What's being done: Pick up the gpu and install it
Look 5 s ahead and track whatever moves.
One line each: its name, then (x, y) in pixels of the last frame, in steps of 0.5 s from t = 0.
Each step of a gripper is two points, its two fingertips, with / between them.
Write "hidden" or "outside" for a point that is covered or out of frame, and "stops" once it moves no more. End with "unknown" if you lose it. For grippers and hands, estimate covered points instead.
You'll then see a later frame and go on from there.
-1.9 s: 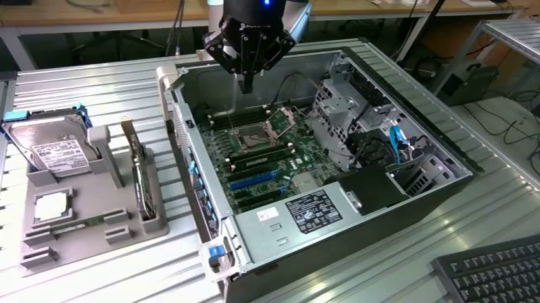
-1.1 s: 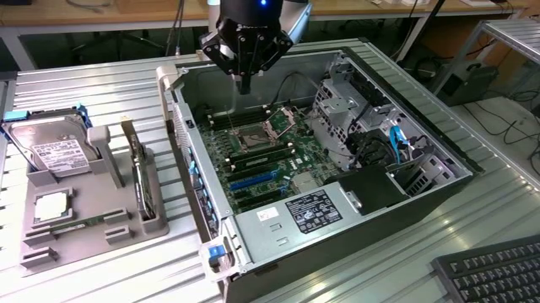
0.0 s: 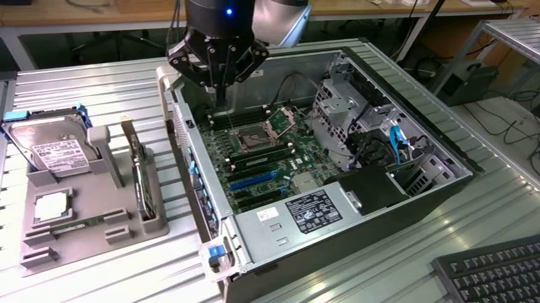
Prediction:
gripper: (220, 103)/(219, 103) (208, 109)/(207, 109) (196, 114)/(196, 115) (178, 121)/(178, 121) (162, 127)/(162, 127) (143, 136)/(143, 136) (130, 142)/(129, 142) (129, 142)/(128, 143) (129, 142)/(128, 143) (129, 142)/(128, 143) (139, 142)/(119, 146)

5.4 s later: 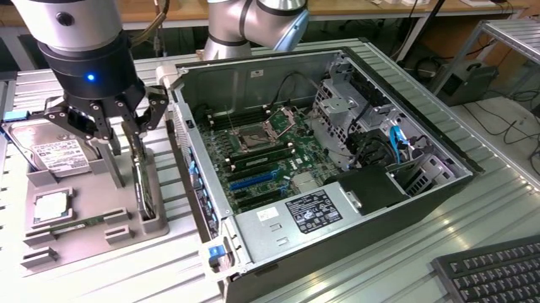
gripper: (140, 148)/(120, 151) (140, 152)/(121, 156) (141, 158)/(122, 161) (142, 162)/(124, 165) (144, 167)/(125, 170) (145, 170)/(127, 174) (145, 173)/(128, 177) (146, 175)/(129, 178) (147, 175)/(130, 179) stops

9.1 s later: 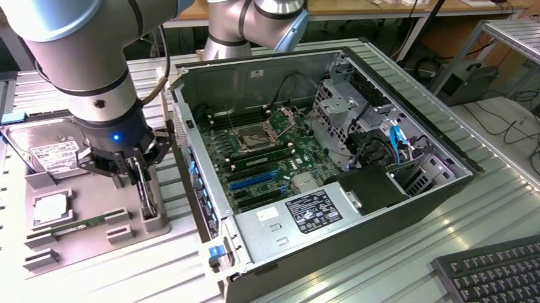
graphics card: (141, 176) (139, 172) (137, 167) (134, 159) (134, 148) (137, 134) (140, 121) (146, 109) (161, 104) (176, 99) (192, 94)
gripper: (147, 178)/(136, 181) (145, 175)/(135, 178) (143, 169)/(133, 172) (140, 161)/(129, 164) (137, 152)/(125, 155) (136, 140)/(124, 142) (141, 126)/(128, 128) (150, 111)/(136, 113) (159, 96)/(145, 98) (173, 88)/(160, 89) (191, 85)/(178, 86)

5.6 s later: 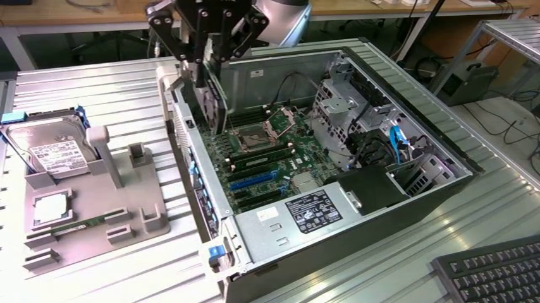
graphics card: (210, 88) (226, 90) (241, 91) (257, 92) (273, 93) (277, 95) (282, 96) (286, 97) stops
gripper: (211, 82)/(198, 84) (231, 84)/(219, 85) (247, 85)/(236, 86) (261, 87)/(251, 88) (277, 90)/(268, 91) (290, 93)/(282, 94) (294, 95)/(285, 96) stops

